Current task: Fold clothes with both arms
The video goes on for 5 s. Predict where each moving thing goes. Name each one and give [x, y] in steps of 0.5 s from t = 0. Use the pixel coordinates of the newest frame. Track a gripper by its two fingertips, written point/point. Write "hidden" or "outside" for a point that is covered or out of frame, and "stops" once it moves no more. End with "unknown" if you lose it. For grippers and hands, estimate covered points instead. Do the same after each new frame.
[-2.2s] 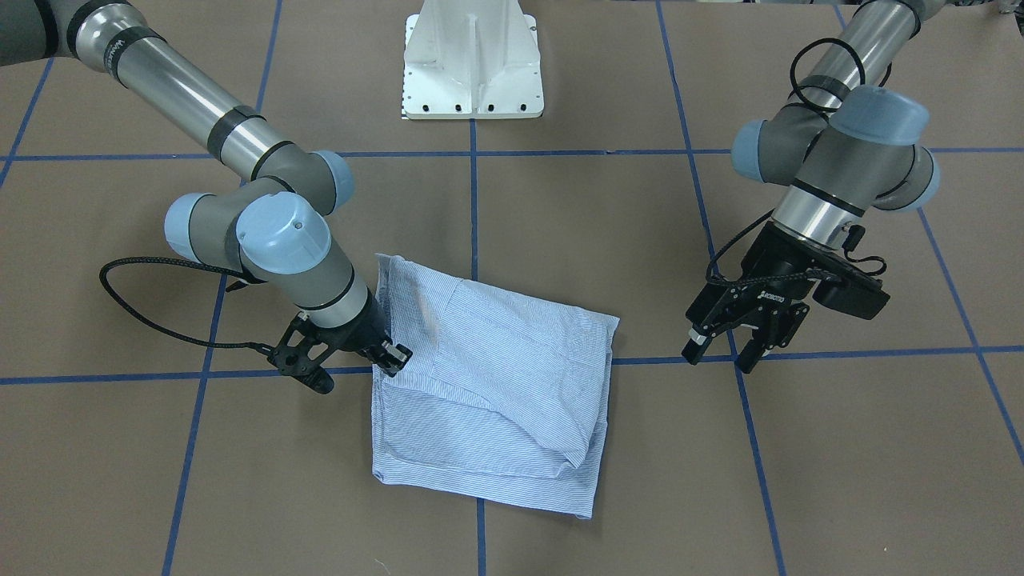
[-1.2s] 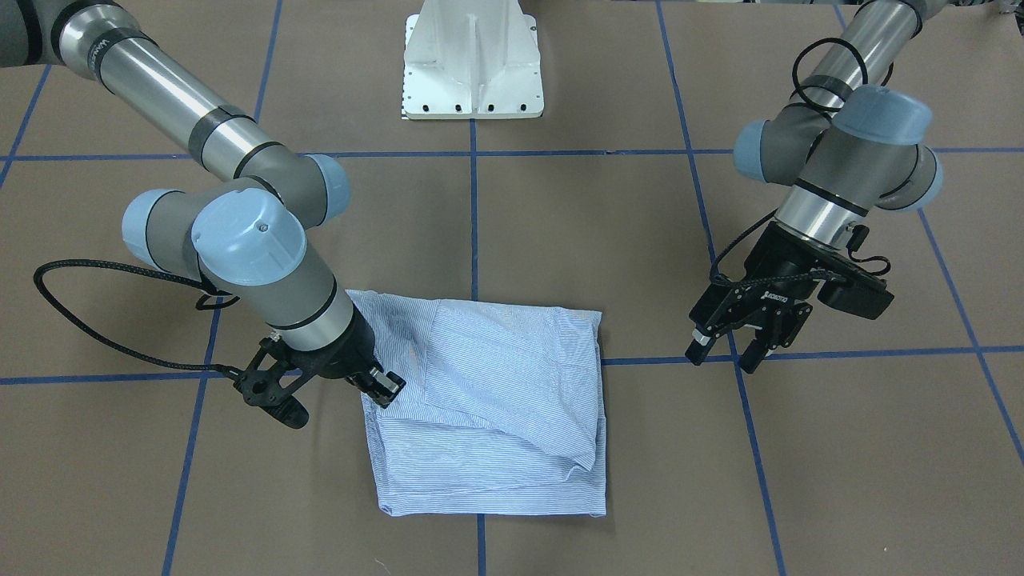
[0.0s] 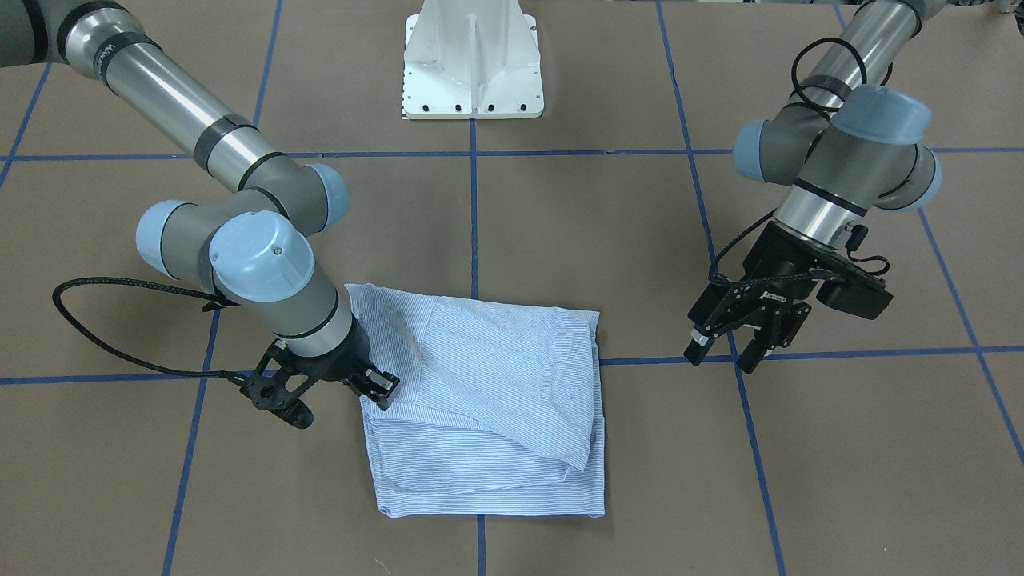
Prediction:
light blue striped shirt: [483, 405] [483, 405] [483, 405] [483, 405] [483, 405] [483, 406] [482, 408] [479, 418] [478, 429] stops
robot's left gripper: [741, 371]/[692, 362] [741, 371]/[692, 362] [741, 371]/[693, 362] [742, 371]/[693, 362] [743, 371]/[694, 362] [745, 370]/[696, 361] [746, 369]/[697, 361] [746, 369]/[698, 361] [749, 369]/[700, 362] [724, 360]/[681, 357] [639, 318]/[604, 320]
robot's right gripper: [388, 404]/[365, 391] [386, 400]/[365, 389] [384, 403]/[365, 393] [383, 407]/[367, 399] [383, 408]/[376, 403] [380, 407]/[380, 406] [378, 426]/[377, 426] [375, 449]/[374, 449] [382, 478]/[381, 478] [385, 489]/[384, 489] [387, 491]/[386, 491]

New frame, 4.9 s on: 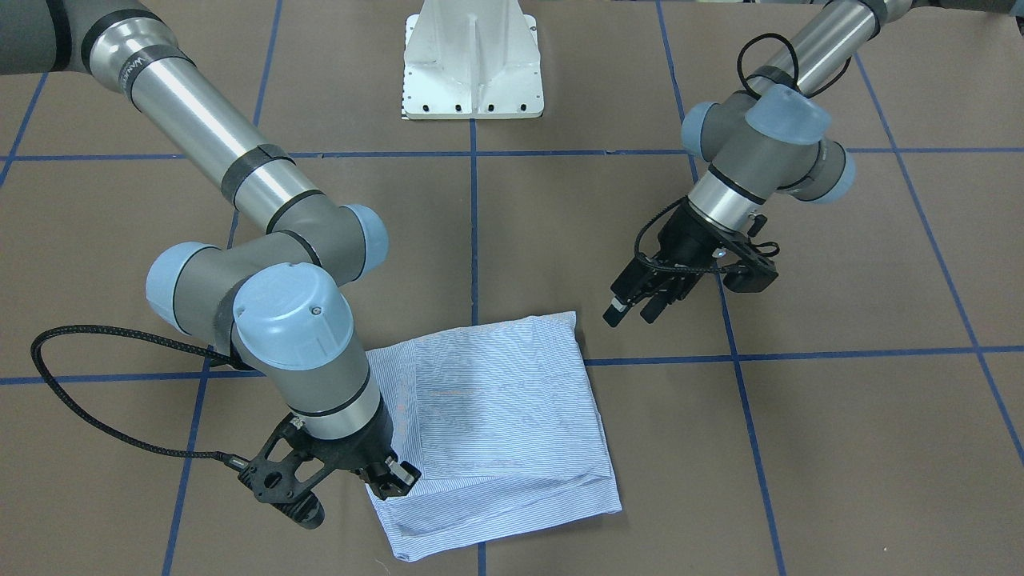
light blue striped shirt: [478, 434] [478, 434] [478, 434] [479, 434] [480, 430] [479, 423] [479, 411] [481, 394] [482, 386] stops
robot's left gripper: [646, 322]/[611, 324] [591, 301]/[560, 306] [578, 316]/[551, 321] [573, 320]/[553, 324] [561, 321]/[559, 321] [551, 306]/[549, 306] [530, 277]/[528, 277] [516, 256]/[514, 256] [514, 252]/[510, 251] [537, 230]/[506, 222] [568, 214]/[532, 203]
robot's right gripper: [387, 491]/[386, 490] [388, 495]/[387, 494] [391, 495]/[390, 494] [392, 494]/[391, 494] [390, 498]/[389, 498] [393, 500]/[393, 500] [402, 500]/[402, 500] [430, 489]/[430, 488] [452, 478]/[451, 478] [473, 489]/[458, 482] [504, 492]/[443, 462]

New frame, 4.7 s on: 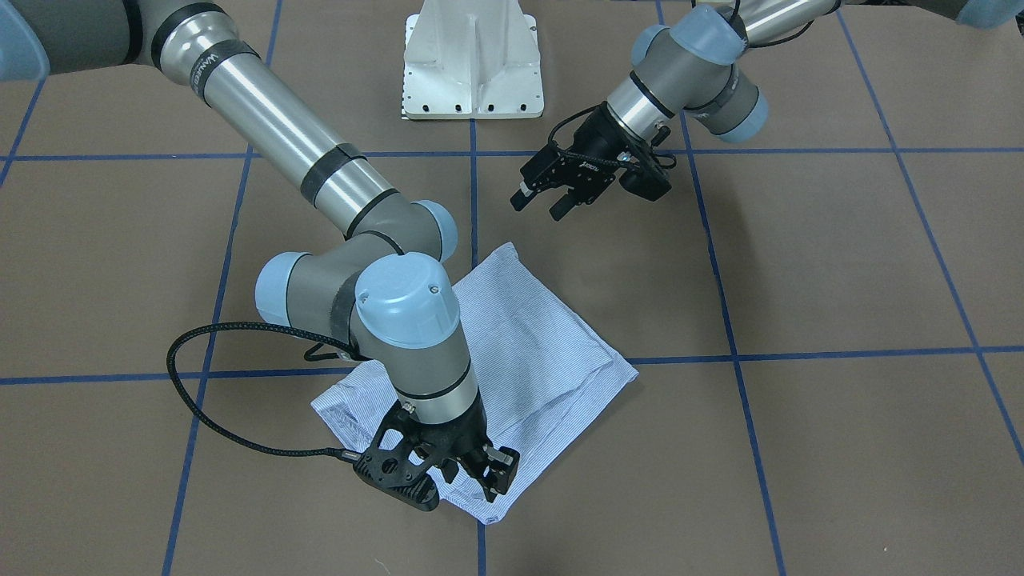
robot's left gripper: [549, 219]/[513, 209] [581, 213]/[543, 202] [660, 221]/[611, 203] [794, 242]/[738, 218] [916, 240]/[853, 214] [964, 229]/[904, 203] [989, 212]/[932, 187] outside/[991, 190] outside/[1008, 201] outside/[1009, 199] outside/[1005, 193]
robot's right gripper: [490, 494]/[455, 479] [490, 478]/[426, 444] [362, 416]/[303, 389] [208, 334]/[141, 322] [48, 277]/outside outside outside outside stops

